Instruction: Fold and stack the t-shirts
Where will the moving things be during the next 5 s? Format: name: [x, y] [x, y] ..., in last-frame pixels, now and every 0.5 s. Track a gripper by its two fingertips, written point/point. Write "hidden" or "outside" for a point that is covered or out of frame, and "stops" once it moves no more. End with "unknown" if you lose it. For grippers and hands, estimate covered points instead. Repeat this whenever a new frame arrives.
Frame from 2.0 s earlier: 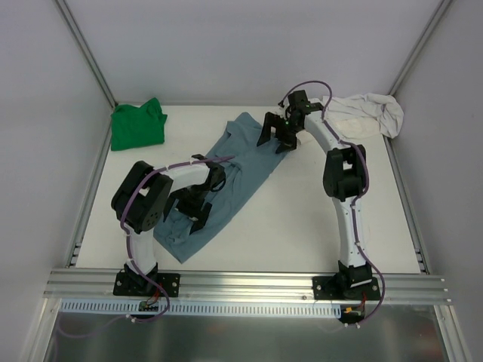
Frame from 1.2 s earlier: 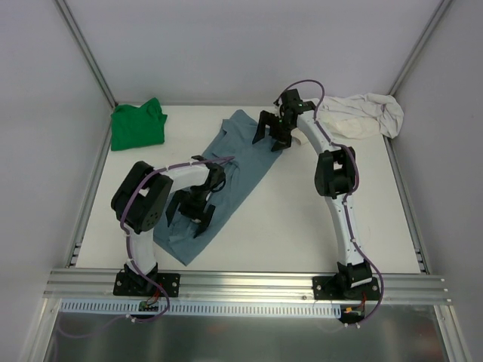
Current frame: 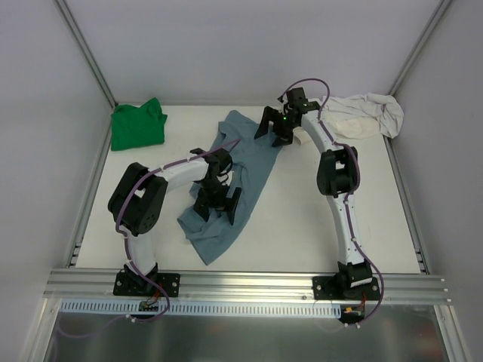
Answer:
blue-grey t-shirt: [230, 184] [229, 187] [229, 188] [229, 188] [229, 188] [229, 188] [227, 188] [229, 186] [232, 179] [236, 170] [237, 169]
robot's left gripper: [209, 221]/[233, 223] [216, 227]/[240, 226] [239, 201]/[261, 196] [192, 192]/[215, 183] [205, 179]/[225, 170] [204, 178]/[224, 169] [202, 184]/[223, 175] [202, 183]/[222, 174] [201, 184]/[222, 175] [201, 184]/[222, 175] [201, 192]/[221, 182]
robot's right gripper: [255, 138]/[273, 146] [248, 133]/[261, 142] [248, 133]/[261, 142] [276, 150]/[296, 152] [235, 184]/[255, 184] [226, 200]/[246, 199] [217, 201]/[238, 200] [223, 193]/[244, 194] [227, 183]/[247, 186] [235, 167]/[254, 172] [245, 167]/[264, 170]

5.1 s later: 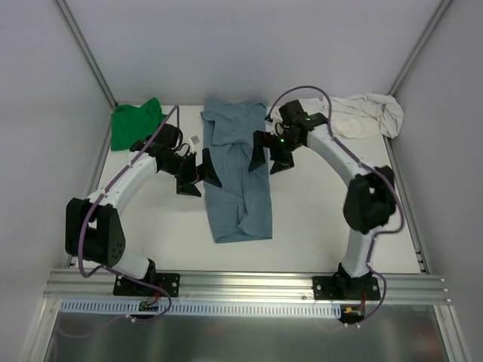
robot's left gripper: [202, 194]/[221, 185] [208, 225]/[223, 215] [209, 239]/[227, 231] [211, 236]/[230, 229] [213, 236]/[232, 229] [221, 233]/[222, 233] [223, 225]/[223, 225] [220, 227]/[221, 227] [219, 229]/[220, 229] [230, 198]/[231, 198] [217, 189]/[218, 189]
robot's right gripper: [250, 170]/[271, 173] [269, 222]/[291, 225] [262, 218]/[281, 222] [265, 228]/[282, 232] [253, 226]/[266, 230] [260, 232]/[261, 232] [268, 238]/[269, 238] [270, 243]/[271, 243] [268, 235]/[269, 235] [269, 199]/[270, 200] [266, 184]/[267, 184]

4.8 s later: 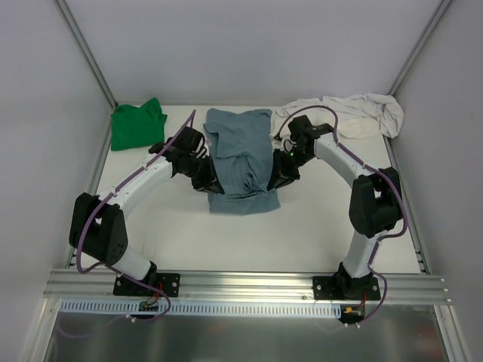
robot's left gripper: [223, 192]/[223, 192] [206, 186]/[228, 176] [203, 169]/[225, 159] [216, 194]/[237, 185] [224, 183]/[245, 175] [226, 175]/[247, 170] [221, 159]/[243, 156] [196, 212]/[218, 206] [204, 212]/[225, 205] [214, 203]/[233, 196] [215, 203]/[233, 196]
robot's right gripper: [269, 189]/[270, 189] [255, 164]/[274, 169] [272, 151]/[291, 158] [268, 171]/[287, 178] [268, 172]/[288, 179] [270, 173]/[290, 178] [274, 187]/[294, 192] [271, 201]/[289, 207] [268, 199]/[286, 205] [266, 199]/[283, 205] [262, 200]/[274, 206]

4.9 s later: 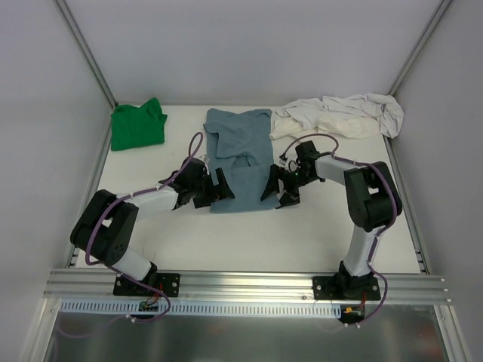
blue-grey t-shirt: [241, 161] [241, 161] [244, 178] [243, 180] [243, 172] [242, 166] [245, 164] stops
robot's left gripper: [214, 203]/[233, 196] [226, 203]/[226, 203] [220, 213]/[221, 212] [219, 216]/[220, 216] [224, 189]/[225, 189] [223, 160]/[224, 160] [207, 154]/[223, 139] [213, 142]/[229, 128] [219, 157]/[238, 145] [203, 143]/[225, 143] [194, 126]/[215, 133]
robot's right gripper: [261, 199]/[275, 206] [267, 206]/[267, 206] [276, 226]/[276, 226] [275, 218]/[275, 218] [270, 198]/[270, 198] [262, 154]/[262, 154] [260, 128]/[271, 142] [265, 134]/[277, 148] [264, 131]/[276, 145] [273, 131]/[293, 133] [276, 102]/[299, 93]

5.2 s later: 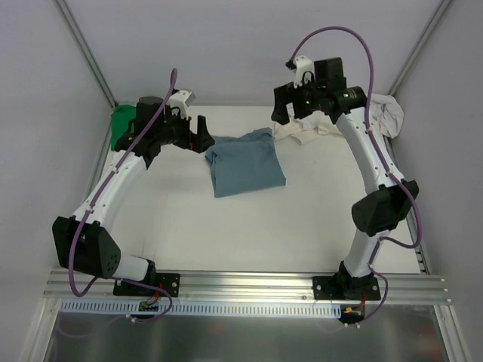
robot's left gripper: [192, 132]/[214, 140] [193, 144]/[214, 152] [196, 144]/[216, 150] [202, 157]/[220, 156] [210, 140]/[226, 139] [212, 140]/[226, 139] [215, 143]/[228, 143] [220, 150]/[222, 150] [218, 148]/[218, 148] [213, 136]/[214, 136] [199, 142]/[218, 141]
robot's right gripper: [273, 117]/[294, 107] [261, 139]/[279, 134] [259, 137]/[276, 136] [260, 141]/[277, 141] [263, 142]/[280, 144] [265, 140]/[281, 142] [266, 139]/[282, 142] stops

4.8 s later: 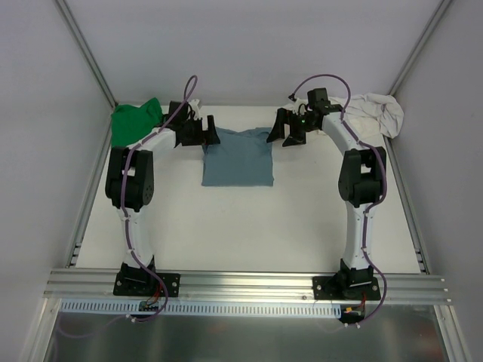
robot's left gripper: [200, 142]/[219, 141] [199, 131]/[219, 129] [210, 143]/[228, 139] [222, 149]/[240, 145] [212, 153]/[232, 149] [213, 151]/[233, 146] [221, 124]/[240, 120] [221, 131]/[240, 127] [213, 147]/[233, 143] [213, 145]/[233, 141] [194, 128]/[214, 122]
robot's right gripper: [268, 141]/[283, 145] [269, 136]/[284, 139] [266, 142]/[282, 145] [268, 145]/[284, 147] [268, 146]/[284, 148] [267, 146]/[283, 148] [264, 146]/[280, 148] [267, 146]/[282, 149] [268, 145]/[283, 148] [270, 150]/[284, 154] [267, 154]/[282, 157]

